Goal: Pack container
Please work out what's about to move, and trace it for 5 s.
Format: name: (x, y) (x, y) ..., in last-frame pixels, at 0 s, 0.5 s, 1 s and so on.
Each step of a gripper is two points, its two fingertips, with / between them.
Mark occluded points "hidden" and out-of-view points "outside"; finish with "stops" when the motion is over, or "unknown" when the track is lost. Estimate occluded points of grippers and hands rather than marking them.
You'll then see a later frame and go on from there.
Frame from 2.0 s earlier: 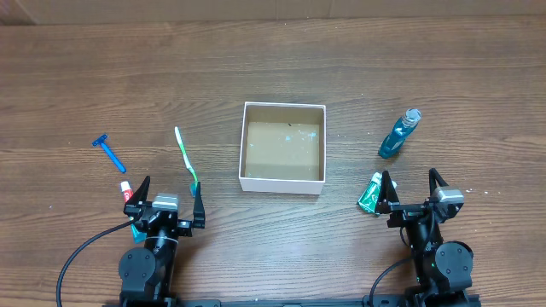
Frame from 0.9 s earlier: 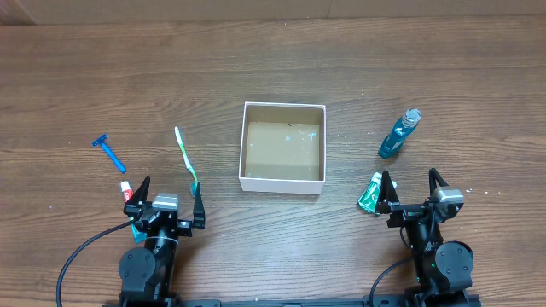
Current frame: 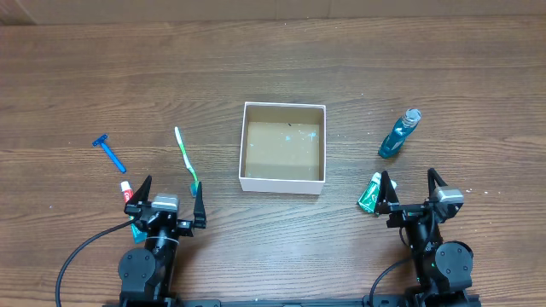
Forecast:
blue mouthwash bottle: (399, 134) (399, 134) (399, 134) (399, 134) (399, 134) (399, 134) (399, 134) (401, 136) (403, 138) (297, 113) (273, 127)
robot's left gripper: (151, 178)/(198, 184) (138, 168)/(189, 171) (135, 142)/(187, 141) stops
robot's right gripper: (385, 173)/(428, 171) (398, 152)/(444, 157) (390, 115)/(440, 121) (405, 95)/(452, 113) (400, 105)/(438, 128) (394, 117)/(431, 138) (399, 121)/(422, 134) (404, 125)/(416, 132) (404, 126)/(417, 132) (296, 112)/(313, 108) (269, 124)/(283, 122)

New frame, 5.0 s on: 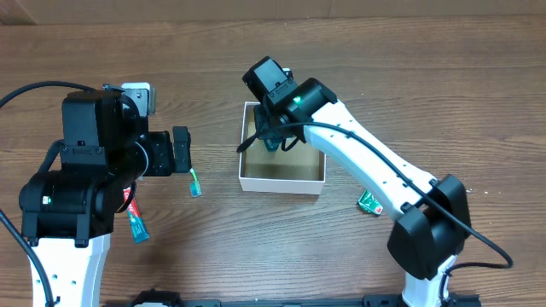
green soap packet: (376, 194) (376, 194) (376, 194) (376, 194) (376, 194) (376, 194) (381, 196) (386, 198) (386, 198) (361, 146) (308, 127)
robot's right gripper: (269, 124)/(283, 122) (263, 120)/(304, 119) (277, 99)/(324, 99) (412, 113)/(452, 140) (375, 181)/(410, 201) (366, 182)/(403, 198) (366, 190)/(401, 206) (375, 194)/(397, 204) (377, 195)/(395, 202) (354, 134)/(375, 136) (299, 127)/(319, 124)

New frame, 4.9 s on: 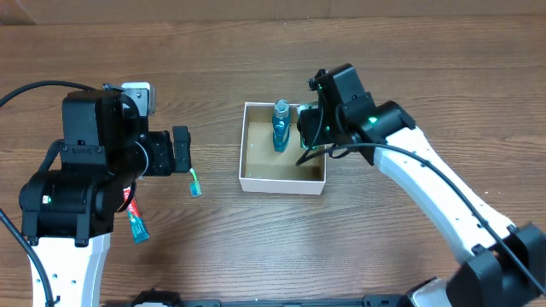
green soap packet: (309, 125) (305, 133) (303, 141) stops
robot's left gripper: (135, 139)/(189, 137) (135, 139)/(189, 138) (136, 140)/(189, 139) (136, 140)/(189, 139) (136, 142)/(189, 141) (135, 148)/(187, 145) (172, 157)/(211, 145) (185, 165)/(221, 152) (193, 166)/(209, 161) (197, 166)/(205, 163) (200, 165)/(201, 164)
robot's right gripper: (301, 126)/(321, 123) (295, 130)/(314, 128) (289, 129)/(318, 127) (294, 129)/(322, 127) (385, 105)/(428, 125) (392, 170)/(435, 190) (389, 175)/(433, 192) stops

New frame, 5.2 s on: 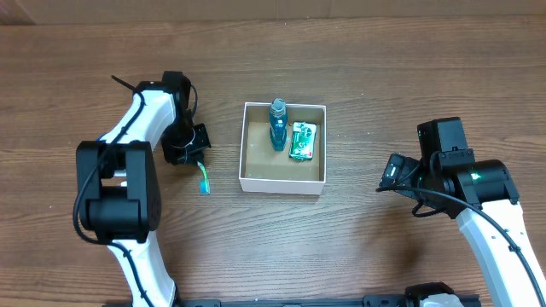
green and white toothbrush: (197, 159) (231, 117) (278, 134) (284, 159) (281, 164) (286, 173) stops
robot's left gripper: (199, 164)/(200, 163) (232, 122)/(234, 122) (274, 133)/(275, 135) (276, 159)/(277, 161) (275, 158)/(278, 163) (268, 133)/(287, 164) (112, 115)/(169, 111) (107, 196)/(146, 174) (122, 209)/(159, 191) (126, 206)/(163, 190) (136, 201)/(150, 195)
robot's right gripper: (389, 176)/(433, 193) (392, 170)/(435, 188) (421, 166)/(458, 193) stops

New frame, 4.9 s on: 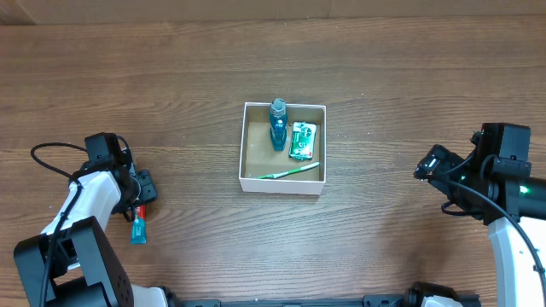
red and teal toothpaste tube: (139, 213) (146, 211) (176, 177) (232, 133) (277, 157) (276, 167) stops
blue razor: hidden hidden hidden (109, 153) (109, 153) (109, 153) (109, 153) (109, 153) (110, 152) (116, 150) (225, 72)
robot's left gripper: (136, 201)/(150, 195) (142, 199)/(145, 197) (147, 161)/(149, 160) (281, 119)/(282, 121) (289, 146)/(290, 149) (285, 119)/(299, 142) (91, 129)/(136, 114) (99, 170)/(132, 148) (106, 165)/(122, 154) (116, 160)/(117, 159) (218, 94)/(219, 94)

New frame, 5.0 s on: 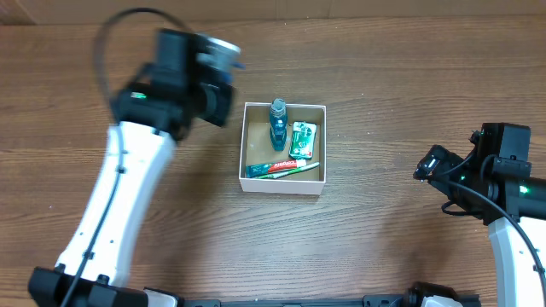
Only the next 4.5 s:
blue razor: (225, 72) hidden hidden (291, 165) stops
robot's left gripper: (218, 94)/(219, 94) (288, 141)/(288, 142) (277, 157)/(285, 168) (245, 121)/(278, 154) (110, 113)/(161, 100) (119, 153)/(176, 153) (124, 202)/(178, 202) (126, 213)/(180, 213) stops
robot's right gripper: (420, 165)/(459, 190) (420, 165)/(459, 190) (420, 165)/(459, 190) (423, 154)/(463, 178) (379, 108)/(422, 116) (405, 131)/(452, 142) (401, 175)/(444, 187) (399, 188)/(443, 201) (408, 184)/(455, 183) (381, 176)/(425, 170)

